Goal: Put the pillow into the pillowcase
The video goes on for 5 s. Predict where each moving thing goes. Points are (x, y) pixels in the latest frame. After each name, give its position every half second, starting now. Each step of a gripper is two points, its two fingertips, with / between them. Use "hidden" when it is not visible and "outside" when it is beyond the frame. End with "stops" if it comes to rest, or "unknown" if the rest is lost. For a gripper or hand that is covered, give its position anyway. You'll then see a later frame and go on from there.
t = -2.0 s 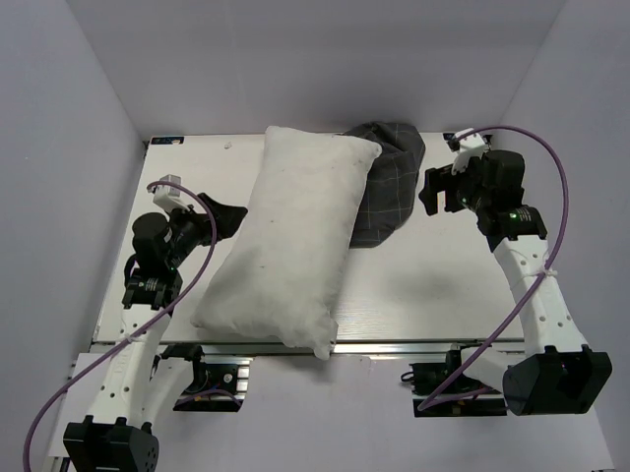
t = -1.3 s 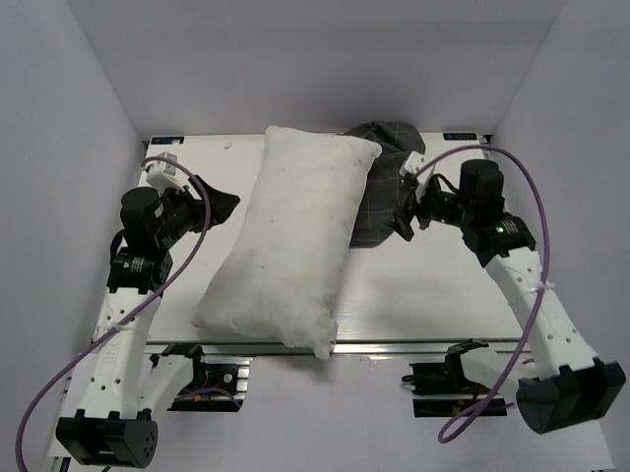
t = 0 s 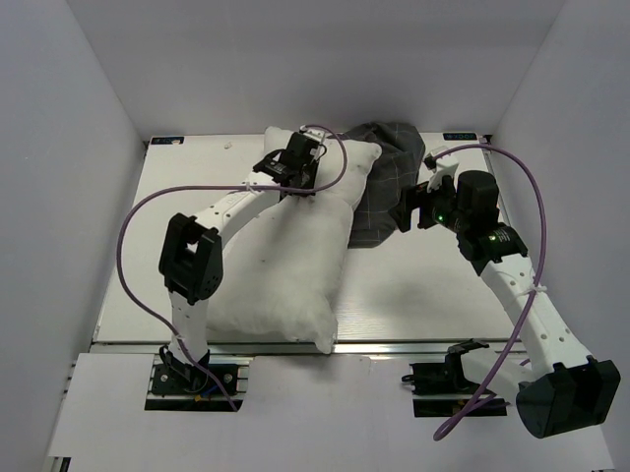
white pillow: (287, 241) (276, 202) (215, 216) (195, 234) (184, 234) (184, 234) (187, 236) (204, 250) (209, 258) (199, 256) (191, 249)
dark checked pillowcase: (358, 187) (358, 187) (358, 187) (358, 187) (358, 187) (358, 187) (358, 186) (363, 182) (374, 193) (375, 207) (373, 209)
robot's left gripper: (305, 188)/(305, 188) (272, 142)/(272, 142) (242, 166)/(242, 166) (205, 182)/(205, 182) (188, 184)/(188, 184) (187, 184)/(187, 184) (189, 190)/(189, 190) (211, 210)/(211, 210) (222, 216)/(222, 216) (212, 216)/(212, 216) (197, 216)/(197, 216)
robot's right gripper: (390, 209)/(418, 198) (387, 210)/(414, 197) (377, 213)/(398, 192) (346, 192)/(368, 188) (300, 202)/(323, 203) (295, 209)/(312, 209) (312, 218)/(312, 218) (361, 195)/(361, 195) (407, 246)/(407, 246) (424, 256)/(426, 255) (370, 217)/(388, 195)

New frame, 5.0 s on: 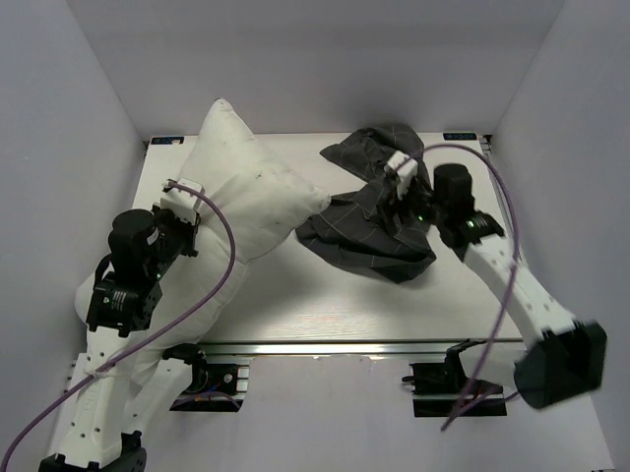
white pillow: (191, 249) (190, 247) (193, 249) (207, 254) (223, 261) (228, 268) (229, 271) (224, 273) (218, 273) (212, 274) (209, 274)
dark checked pillowcase: (373, 209) (373, 209) (375, 209) (378, 208) (377, 202) (374, 198) (365, 192) (362, 186) (357, 183) (346, 184) (345, 185)
robot's left gripper: (197, 216)/(197, 216) (188, 224)/(188, 224) (193, 224)/(193, 224) (207, 225)/(207, 225) (231, 239)/(231, 239) (243, 248)/(243, 248) (253, 247)/(253, 247) (251, 239)/(251, 239) (243, 233)/(243, 233) (236, 231)/(236, 231) (234, 228)/(234, 228)
robot's right gripper: (370, 217)/(388, 195) (331, 198)/(343, 179) (328, 208)/(337, 190) (331, 205)/(332, 203) (328, 165)/(328, 165) (335, 139)/(335, 139) (320, 131)/(320, 131) (325, 138)/(325, 138) (283, 175)/(283, 175) (253, 185)/(255, 177) (350, 158)/(363, 144)

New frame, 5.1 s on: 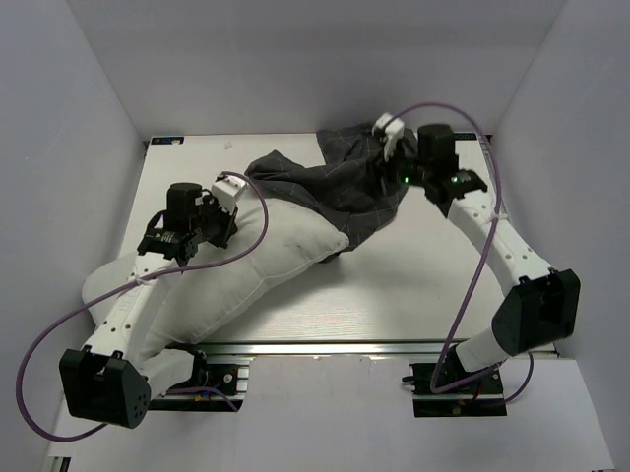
white pillow: (209, 274) (209, 272) (209, 273) (205, 273) (202, 271) stops
robot's left gripper: (235, 227)/(235, 227) (222, 192)/(247, 205) (298, 222)/(318, 246) (294, 226)/(303, 235) (276, 227)/(276, 227) (272, 226)/(272, 226) (272, 221)/(272, 221) (271, 208)/(271, 208) (276, 207)/(276, 207) (281, 219)/(281, 219) (273, 226)/(287, 227)
robot's right gripper: (355, 186)/(367, 173) (352, 250)/(363, 243) (348, 243)/(359, 237) (351, 245)/(363, 240) (345, 236)/(355, 233) (327, 233)/(332, 231) (334, 204)/(334, 204) (332, 227)/(332, 227) (312, 239)/(312, 239) (297, 219)/(297, 219) (297, 263)/(297, 263)

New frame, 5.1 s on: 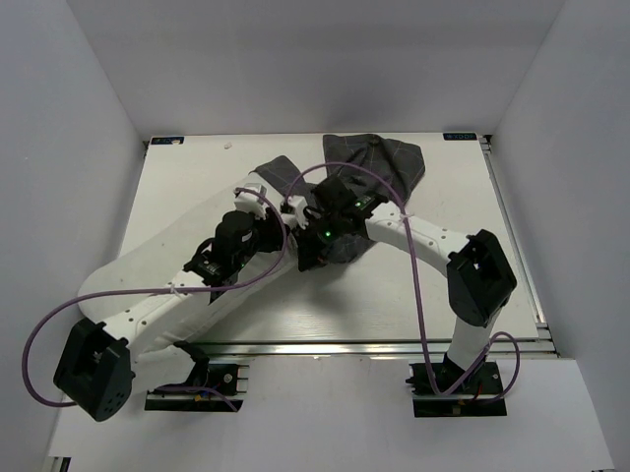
dark checked pillowcase: (350, 194) (350, 195) (350, 195) (350, 196) (350, 196) (350, 197) (348, 199) (345, 201) (342, 203) stops
robot's left gripper: (272, 225)/(288, 227) (242, 205)/(265, 205) (251, 209)/(274, 212) (267, 222)/(274, 223) (268, 222)/(275, 223) (272, 228)/(272, 228) (278, 225)/(278, 225) (281, 243)/(281, 243) (264, 233)/(280, 237) (215, 180)/(245, 180) (218, 188)/(243, 188)
robot's right gripper: (300, 268)/(300, 267) (323, 253)/(326, 237) (313, 191)/(323, 177) (303, 208)/(313, 196) (302, 212)/(309, 203) (304, 211)/(304, 211) (277, 206)/(277, 206) (270, 196)/(270, 196) (273, 225)/(281, 218) (302, 175)/(313, 164) (302, 183)/(313, 172)

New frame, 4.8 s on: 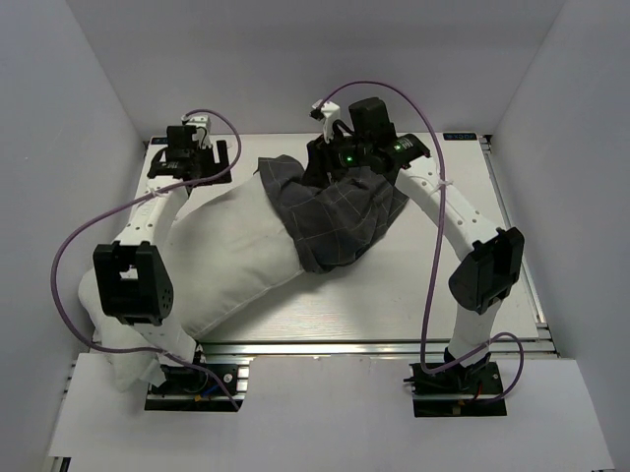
white pillow: (202, 270) (205, 269) (216, 258) (218, 258) (218, 258) (218, 257) (220, 253) (223, 248) (226, 246) (228, 246) (226, 239)
dark checked pillowcase: (340, 205) (338, 206) (345, 213) (346, 217) (350, 214) (350, 214) (350, 203) (345, 192) (350, 192) (356, 198) (364, 193)
robot's left gripper: (201, 177)/(229, 175) (242, 210)/(243, 210) (262, 195)/(262, 195) (266, 194)/(266, 194) (265, 194)/(265, 194) (263, 194)/(263, 194) (263, 182)/(263, 182) (266, 173)/(266, 173) (270, 173)/(270, 173) (271, 178)/(271, 178) (235, 155)/(251, 151)
robot's right gripper: (301, 182)/(312, 171) (302, 183)/(313, 173) (294, 160)/(311, 146) (294, 174)/(314, 162) (290, 181)/(315, 169) (300, 173)/(300, 173) (269, 141)/(269, 141) (256, 143)/(256, 143) (254, 161)/(254, 161) (258, 177)/(275, 161) (322, 160)/(336, 139)

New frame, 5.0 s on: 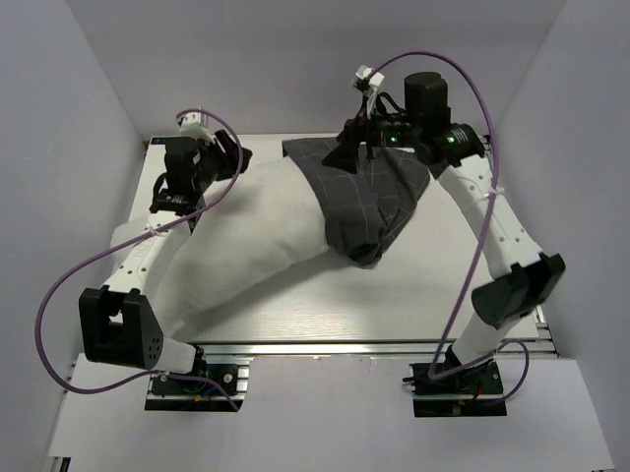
white pillow: (226, 239) (227, 242) (227, 240) (226, 229) (233, 212) (253, 205) (266, 211) (261, 219) stops
dark checked pillowcase: (364, 193) (360, 195) (358, 195) (356, 186) (355, 169) (366, 152) (373, 149) (365, 160) (370, 163) (372, 153) (372, 147)
robot's left gripper: (235, 155)/(251, 151) (288, 172)/(303, 181) (290, 240)/(307, 262) (284, 236)/(284, 236) (277, 163)/(277, 163) (305, 147)/(305, 147) (301, 144)/(301, 144) (294, 153)/(294, 153) (291, 153)/(291, 153) (288, 154)/(288, 154) (288, 157)/(288, 157)
robot's right gripper: (322, 160)/(337, 139) (370, 173)/(393, 157) (392, 184)/(416, 169) (392, 200)/(416, 185) (391, 214)/(414, 197) (384, 203)/(405, 188) (399, 185)/(429, 169) (381, 188)/(403, 171) (383, 158)/(385, 157) (407, 96)/(407, 96) (386, 97)/(398, 86)

